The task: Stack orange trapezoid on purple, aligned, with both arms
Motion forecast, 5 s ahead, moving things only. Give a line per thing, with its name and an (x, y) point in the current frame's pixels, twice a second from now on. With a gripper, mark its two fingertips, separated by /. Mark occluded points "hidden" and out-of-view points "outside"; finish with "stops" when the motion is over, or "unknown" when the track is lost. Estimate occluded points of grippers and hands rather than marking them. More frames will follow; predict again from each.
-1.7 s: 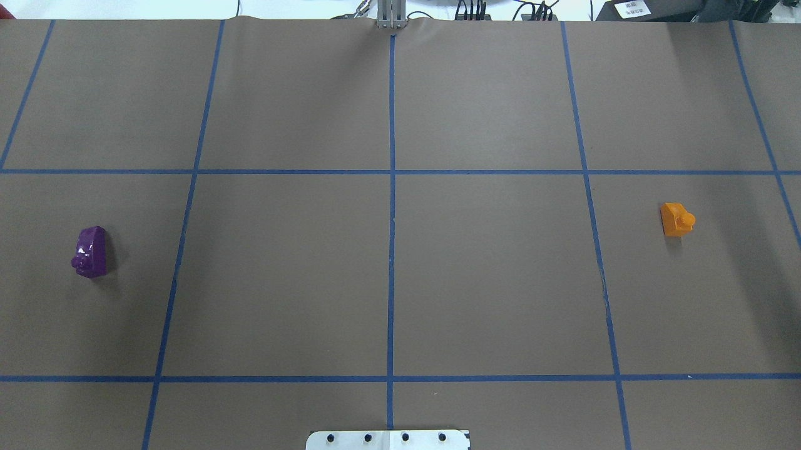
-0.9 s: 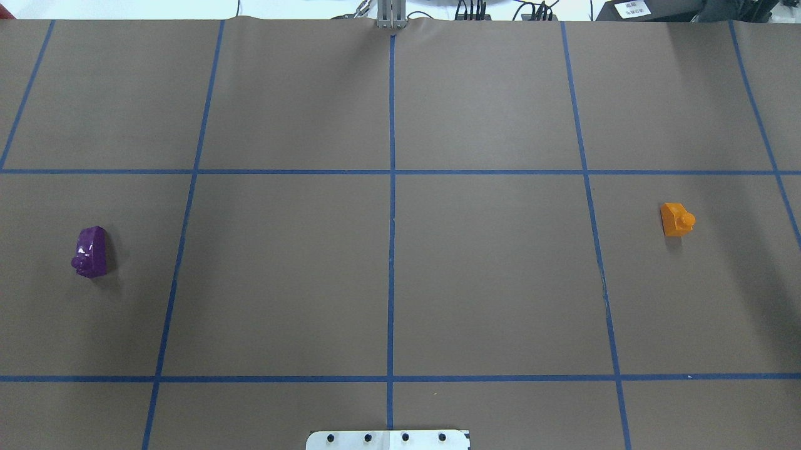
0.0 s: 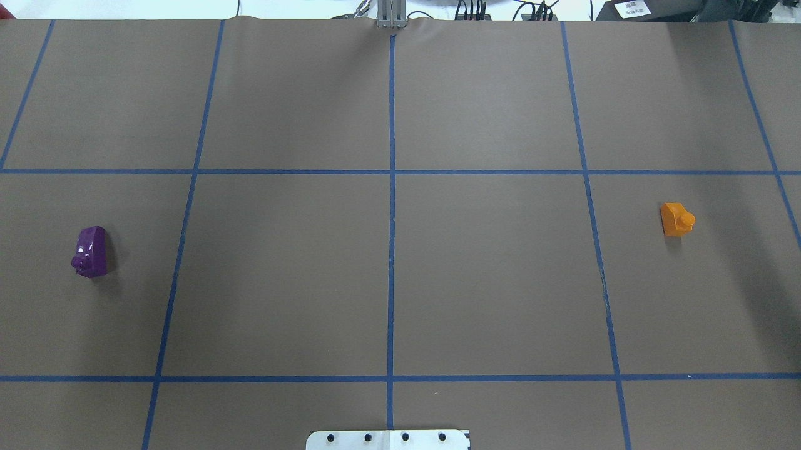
purple trapezoid block: (90, 251) (90, 251) (90, 251) (90, 251) (89, 252) (94, 249) (120, 234) (183, 209) (300, 203) (390, 202) (396, 200)
robot's left gripper: outside (12, 238)/(64, 234) (45, 246)/(96, 239) (65, 248)/(114, 241) (62, 253)/(109, 246) (82, 253)/(101, 250) (111, 236)/(129, 236) (194, 199)/(210, 204) (326, 197)/(341, 209) (390, 192)/(402, 204) (389, 193)/(400, 205)

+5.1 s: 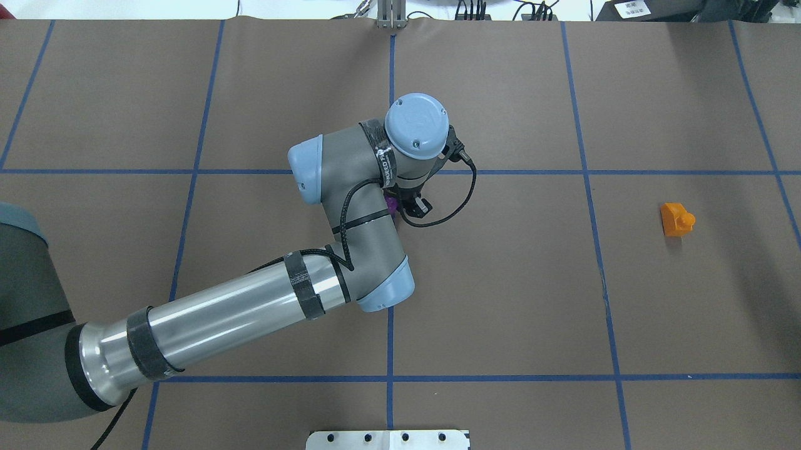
robot's left gripper: (389, 193)/(400, 205) (386, 193)/(397, 205) (380, 176)/(409, 204) (378, 140)/(417, 166) (304, 88)/(351, 108) (248, 76)/(295, 97) stops
robot's right gripper: outside outside outside outside (755, 165)/outside (683, 211)/(729, 214) (659, 227)/(703, 229) (655, 227)/(697, 229) (665, 229)/(689, 229) (672, 221)/(696, 221) (666, 216)/(691, 217)

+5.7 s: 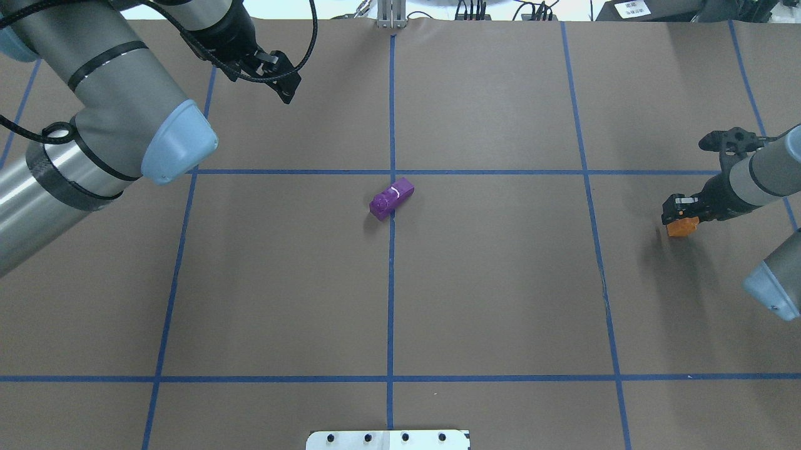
orange trapezoid block: (681, 220) (681, 220) (682, 215) (649, 177) (600, 123) (515, 122) (450, 135) (408, 159) (384, 176) (383, 181) (382, 184)
robot's left gripper: (240, 77)/(288, 98) (240, 79)/(289, 100) (240, 80)/(289, 101) (234, 78)/(283, 99) (174, 63)/(221, 89) (87, 57)/(133, 86) (33, 79)/(78, 107) (22, 96)/(67, 123) stops
robot's right gripper: (664, 221)/(688, 222) (666, 223)/(689, 224) (668, 224)/(687, 225) (667, 193)/(683, 196) (591, 129)/(609, 134) (507, 121)/(525, 129) (420, 141)/(435, 151) (383, 164)/(396, 176) (380, 176)/(390, 189) (378, 179)/(387, 193) (377, 186)/(386, 199)

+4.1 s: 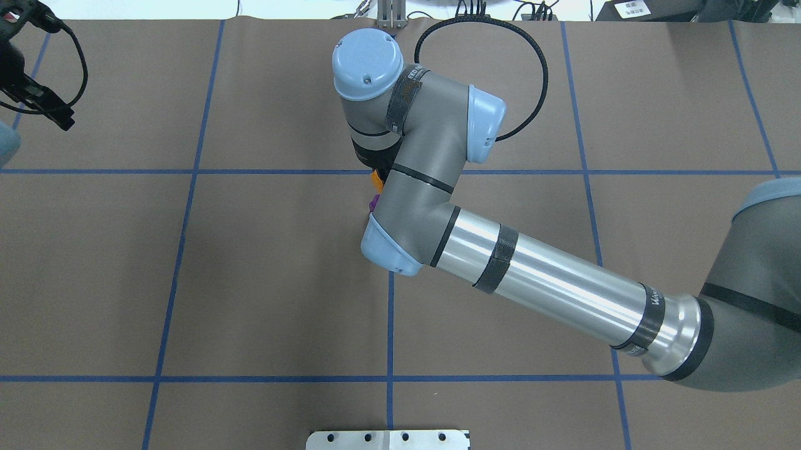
robot's right gripper: (380, 176)/(390, 189) (377, 181)/(386, 194) (377, 186)/(386, 199) (376, 186)/(386, 199) (375, 187)/(384, 200) (367, 186)/(377, 200) (372, 187)/(381, 200) stops

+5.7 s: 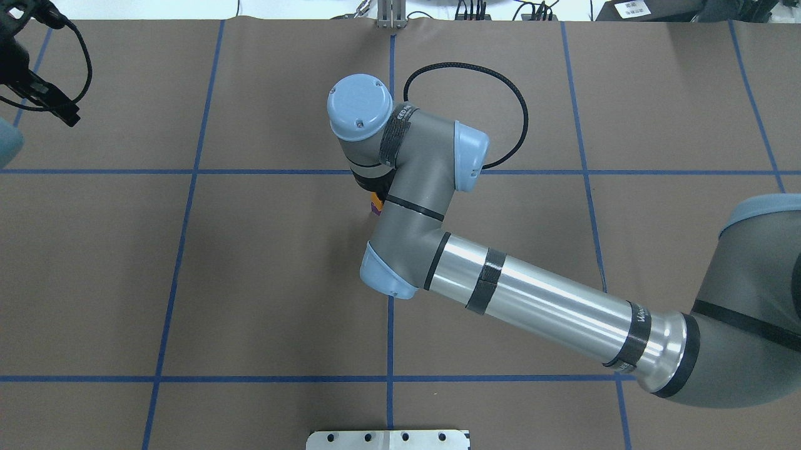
robot's left gripper: (29, 93)/(73, 120) (29, 94)/(73, 121) (29, 93)/(73, 120) (30, 92)/(74, 119) (31, 93)/(75, 120) outside/(35, 117) outside outside outside outside outside
robot's right gripper: (380, 193)/(390, 206) (381, 196)/(390, 209) (379, 194)/(391, 210) (368, 175)/(395, 211) (405, 143)/(442, 180) (547, 127)/(603, 148) (722, 129)/(781, 129) outside outside outside outside

